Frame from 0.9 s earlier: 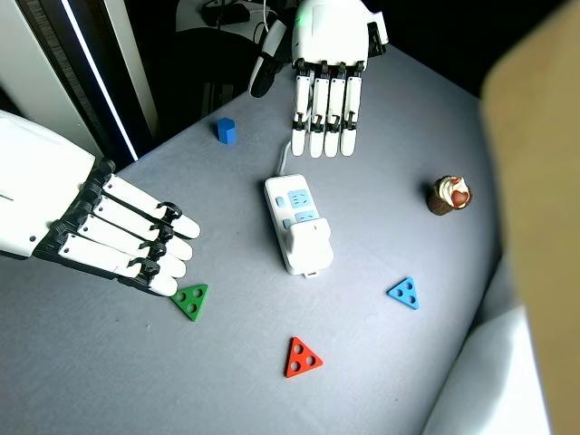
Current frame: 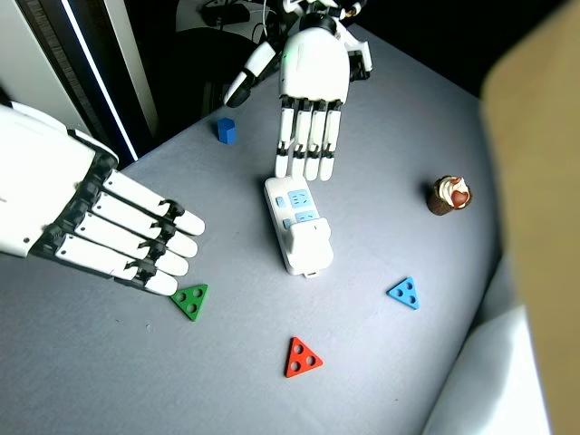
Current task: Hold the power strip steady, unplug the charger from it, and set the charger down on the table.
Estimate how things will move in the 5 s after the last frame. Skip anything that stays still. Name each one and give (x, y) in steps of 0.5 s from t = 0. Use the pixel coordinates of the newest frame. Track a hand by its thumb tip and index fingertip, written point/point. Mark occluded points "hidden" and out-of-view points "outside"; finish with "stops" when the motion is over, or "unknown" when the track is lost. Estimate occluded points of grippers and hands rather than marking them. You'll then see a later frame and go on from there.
left robot hand: (100, 193)/(200, 227) (127, 198)/(224, 233) (154, 204)/(247, 239) (199, 204)/(279, 236) (236, 212)/(307, 242) (261, 223)/(331, 256) (275, 231)/(346, 268) (283, 235)/(354, 270) (288, 238)/(353, 267) (289, 240)/(341, 258) (291, 241)/(329, 248)
right robot hand: (230, 102)/(281, 175) (230, 119)/(277, 189) (229, 135)/(274, 204) (225, 137)/(270, 206) stops

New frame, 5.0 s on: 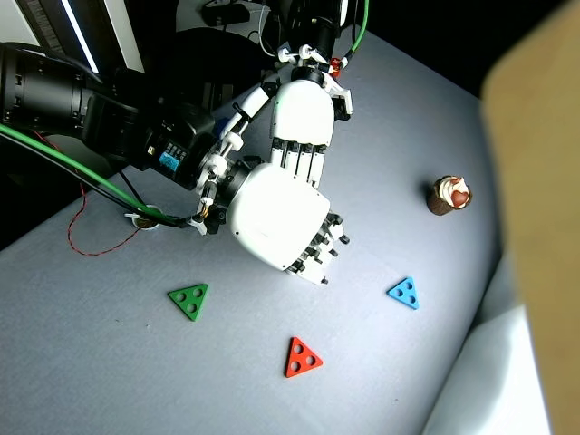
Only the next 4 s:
white charger: hidden (259, 251) (240, 251) (226, 256) (229, 271) stops
left robot hand: (291, 241)/(329, 248) (255, 241)/(296, 256) (221, 247)/(262, 258) (207, 252)/(248, 250) (210, 221)/(279, 232) (184, 193)/(262, 187) (171, 190)/(255, 182) (164, 193)/(253, 188) (157, 195)/(251, 194)
right robot hand: (224, 139)/(269, 207) (224, 139)/(269, 207) (224, 139)/(269, 207) (224, 139)/(269, 207) (224, 139)/(269, 207) (224, 138)/(269, 206) (228, 132)/(275, 202) (233, 126)/(283, 197) (237, 119)/(291, 192)

